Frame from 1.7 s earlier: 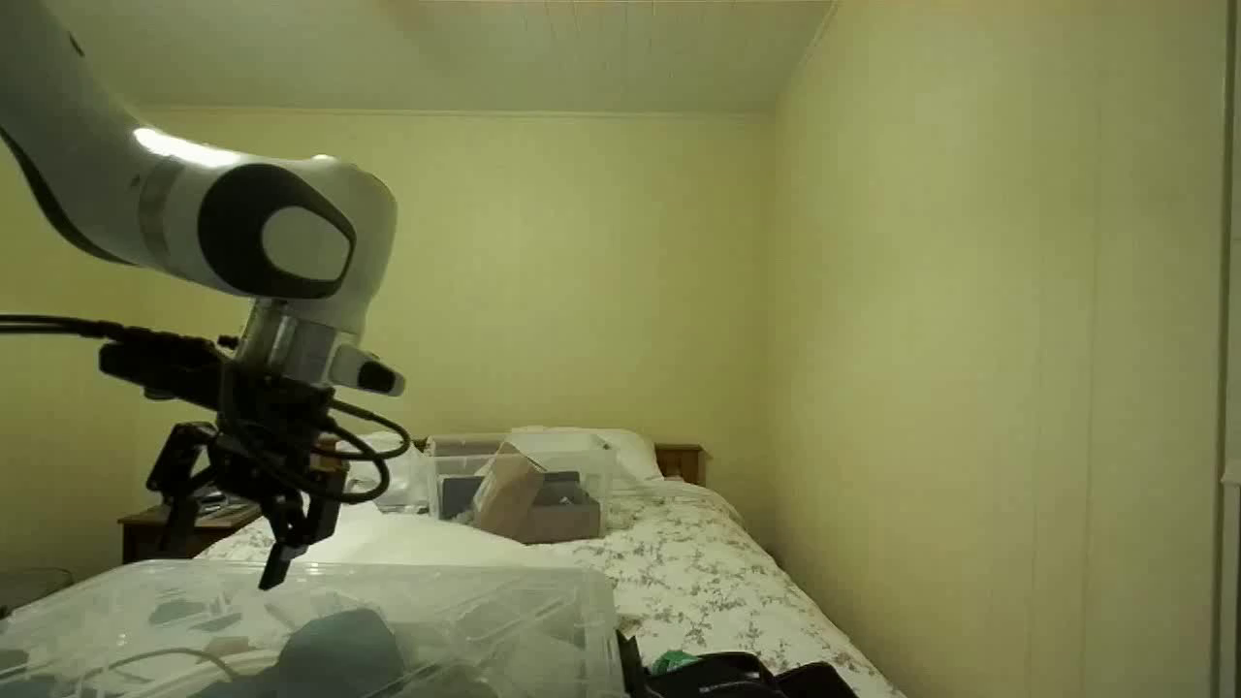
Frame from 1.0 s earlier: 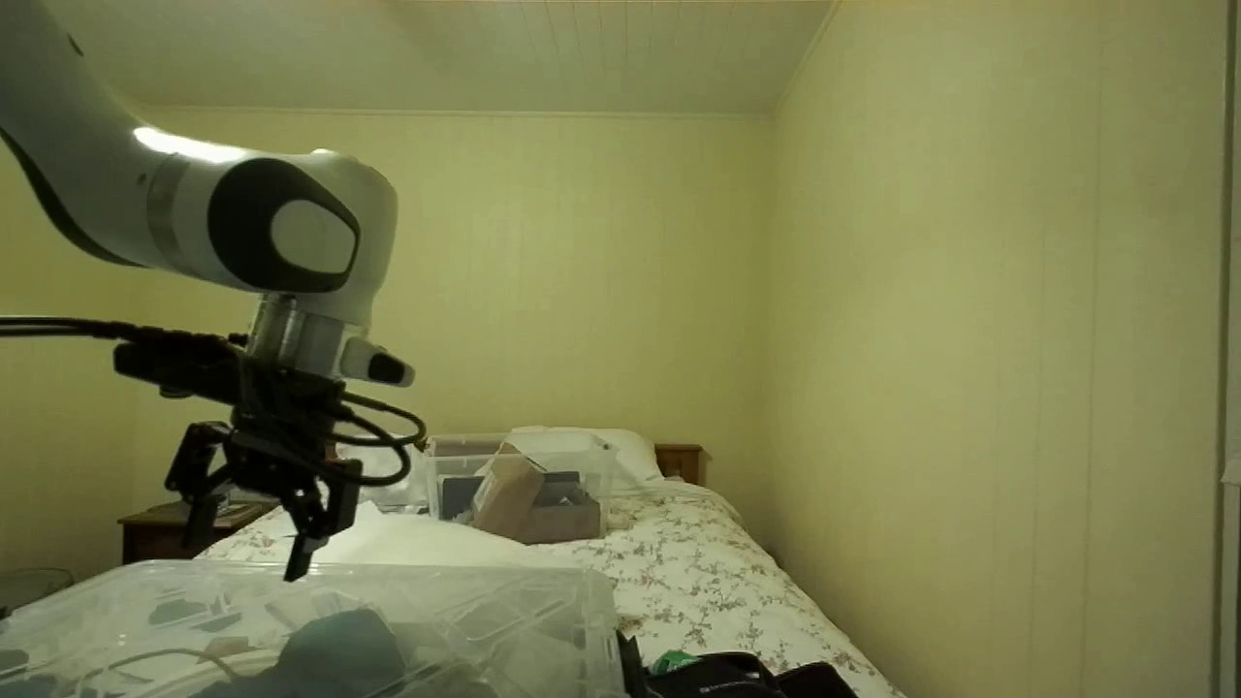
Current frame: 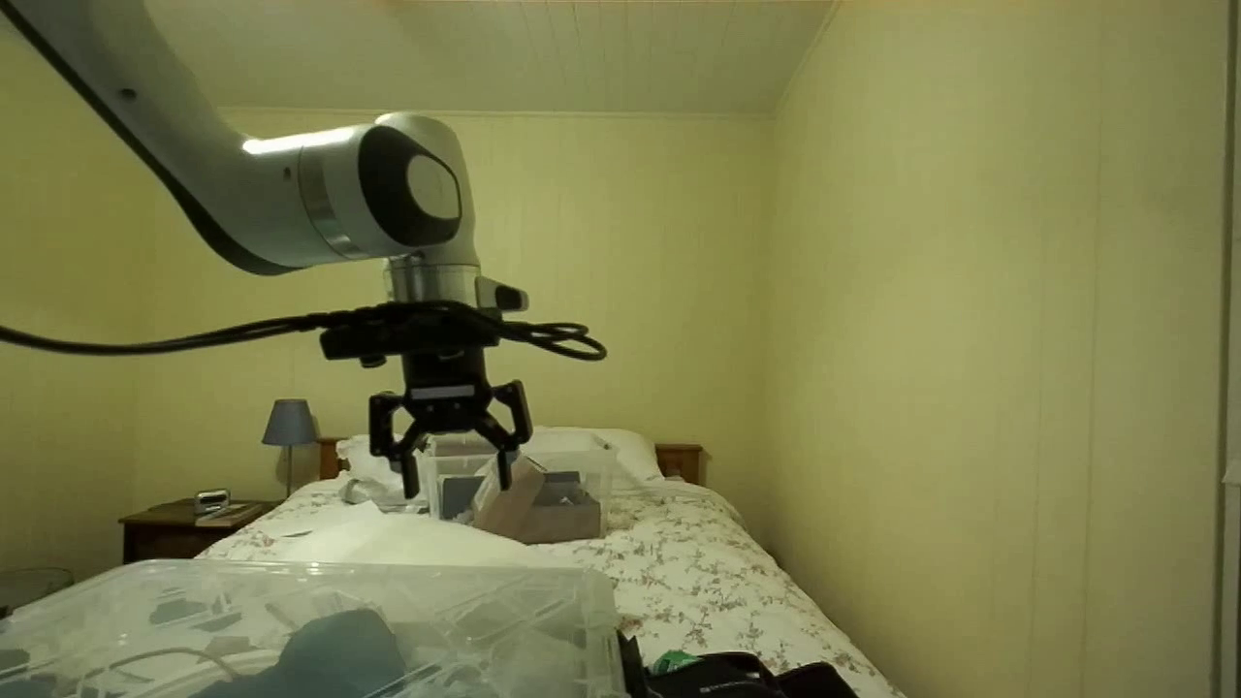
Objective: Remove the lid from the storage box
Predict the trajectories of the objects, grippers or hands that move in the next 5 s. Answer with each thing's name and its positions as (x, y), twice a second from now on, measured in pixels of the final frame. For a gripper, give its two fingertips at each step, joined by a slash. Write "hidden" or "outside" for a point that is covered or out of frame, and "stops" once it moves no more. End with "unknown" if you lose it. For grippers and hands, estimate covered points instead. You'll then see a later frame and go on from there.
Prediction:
clear plastic lid: (306, 636) (306, 636) (306, 636) (306, 636) (304, 633) (302, 623) (293, 599) (257, 566) (222, 576) (225, 622) (225, 622)
gripper: (505, 485)/(419, 493) (572, 531)/(493, 527) (589, 535)/(512, 531) (633, 572)/(559, 571) (618, 623)/(553, 602) (604, 601)/(570, 583) (587, 523)/(559, 508) (512, 450)/(489, 431) (453, 370)/(439, 348) (451, 404)/(432, 386) (577, 403)/(521, 383)

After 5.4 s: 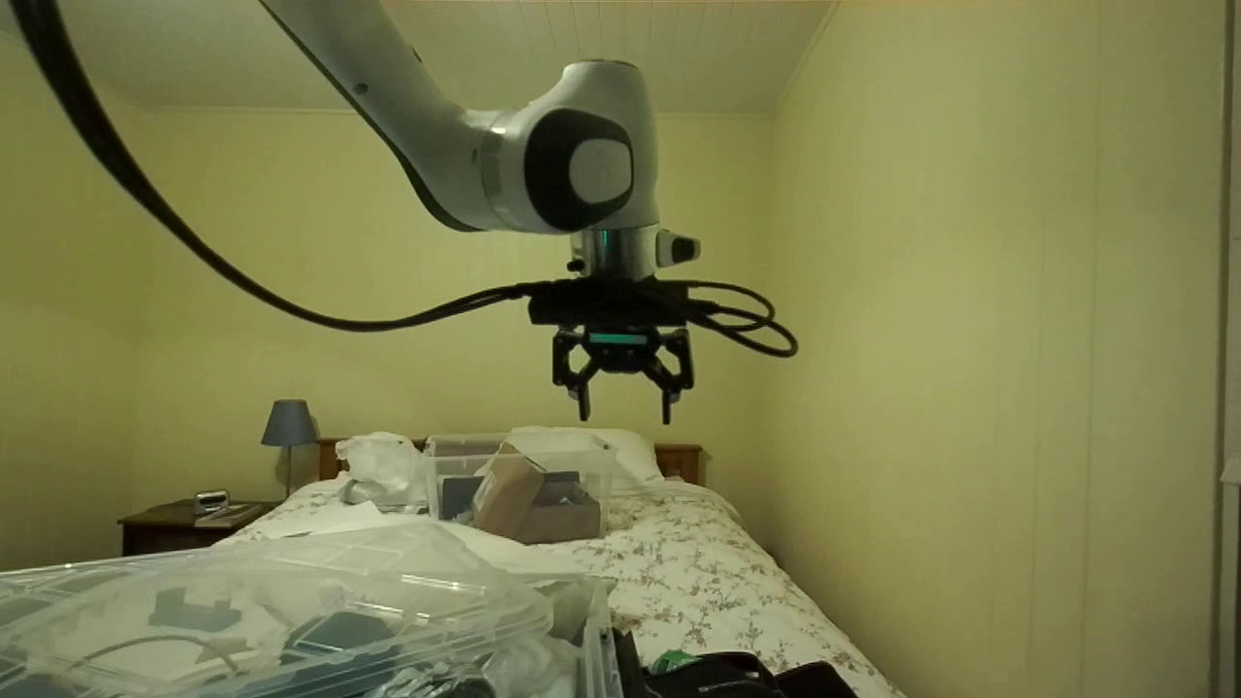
clear plastic lid: (225, 622) (225, 622) (225, 622) (225, 622) (225, 622) (225, 622) (227, 614) (231, 581) (248, 535) (273, 496) (267, 485)
gripper: (663, 419)/(589, 416) (636, 513)/(541, 498) (531, 589)/(452, 531) (513, 638)/(457, 567) (526, 658)/(478, 580) (506, 685)/(476, 599) (503, 624)/(492, 584) (494, 542)/(490, 530) (451, 438)/(449, 431) (384, 329)/(383, 323) (363, 315)/(362, 309)

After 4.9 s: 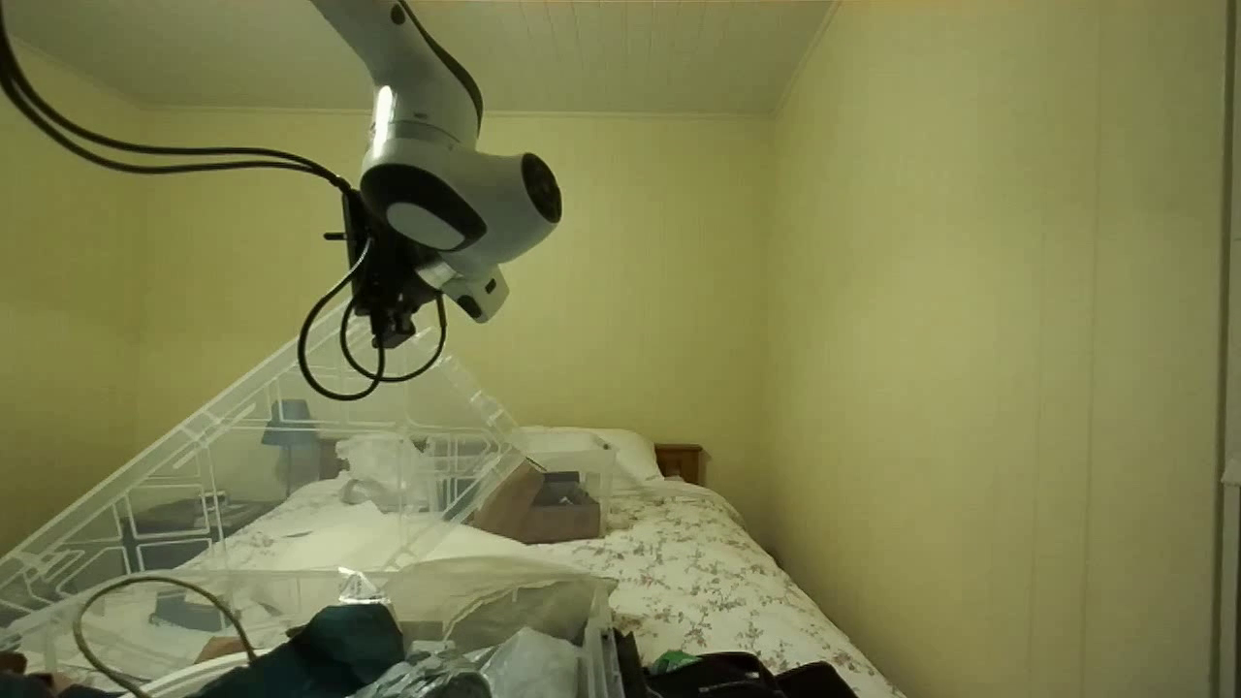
clear plastic lid: (266, 487) (275, 478) (333, 405) (408, 384) (452, 385) (500, 402) (550, 424) (600, 446) (599, 464) (601, 481) (601, 548)
gripper: (361, 314)/(361, 308) (371, 292)/(370, 286) (395, 198)/(394, 192) (429, 199)/(427, 194) (458, 206)/(456, 201) (520, 219)/(518, 214) (560, 244)/(557, 240) (560, 285)/(557, 282) (547, 311)/(544, 307) (516, 342)/(507, 327) (481, 420)/(457, 378)

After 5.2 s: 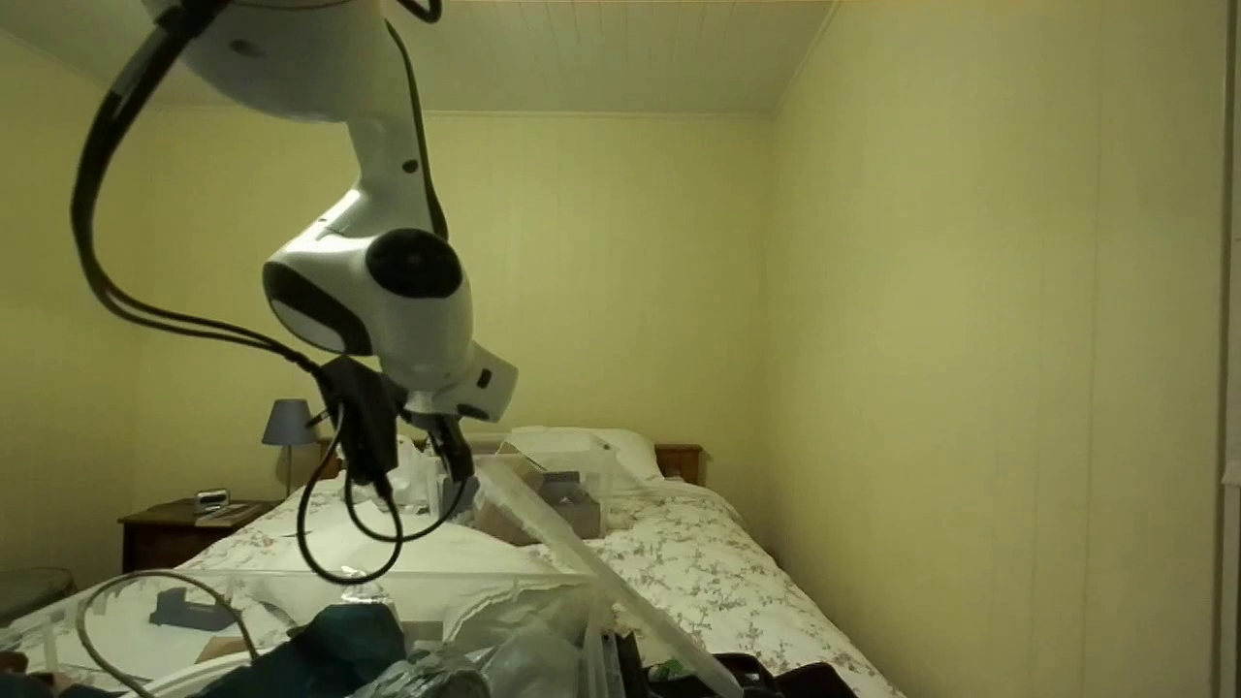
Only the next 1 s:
clear plastic lid: (599, 586) (608, 600) (617, 615)
gripper: (454, 469)/(428, 416) (411, 519)/(387, 460) (463, 420)/(418, 378)

